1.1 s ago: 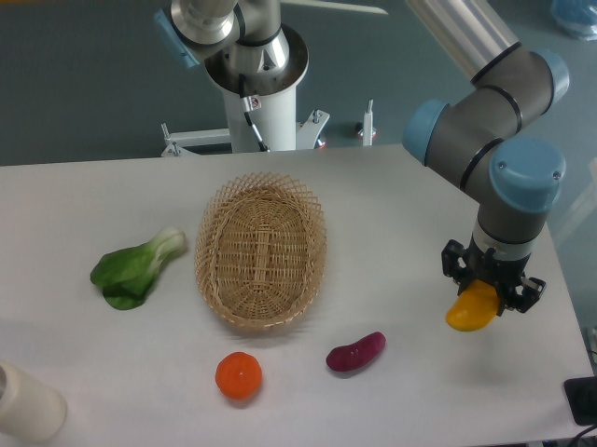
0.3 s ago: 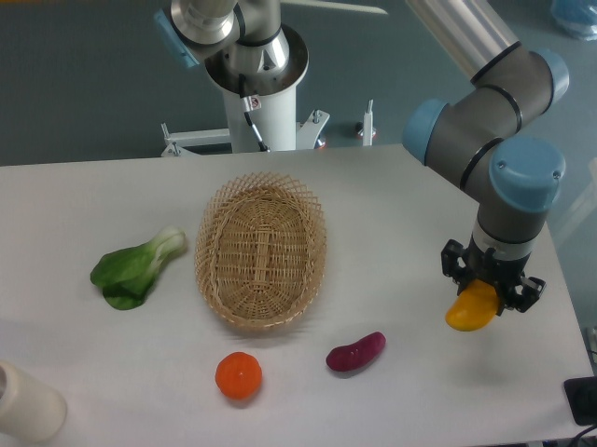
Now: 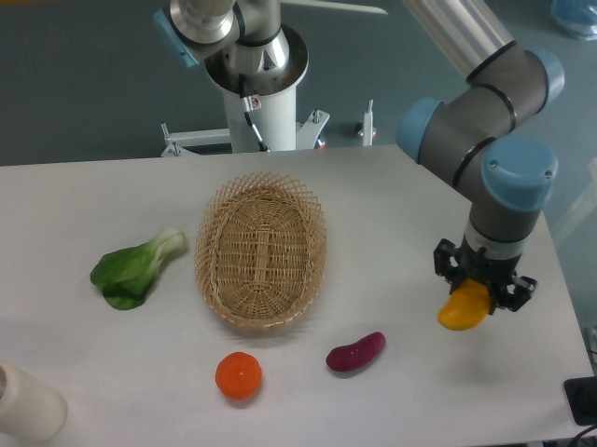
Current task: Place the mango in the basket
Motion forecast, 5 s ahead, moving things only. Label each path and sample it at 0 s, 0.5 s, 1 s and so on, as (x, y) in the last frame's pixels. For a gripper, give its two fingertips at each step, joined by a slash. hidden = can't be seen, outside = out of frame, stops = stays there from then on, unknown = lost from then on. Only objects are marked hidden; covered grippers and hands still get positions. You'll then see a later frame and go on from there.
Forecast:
yellow mango: (470, 299) (399, 284) (328, 275) (268, 271) (252, 266) (246, 269) stops
gripper: (489, 308)/(461, 294) (413, 295)/(389, 280) (335, 279)/(316, 262) (276, 283)/(258, 265) (266, 273)/(246, 252) (274, 278)/(241, 245) (303, 289)/(265, 257) (373, 312)/(327, 284) (446, 305)/(397, 278) (496, 281)/(447, 254) (504, 276)/(455, 249)

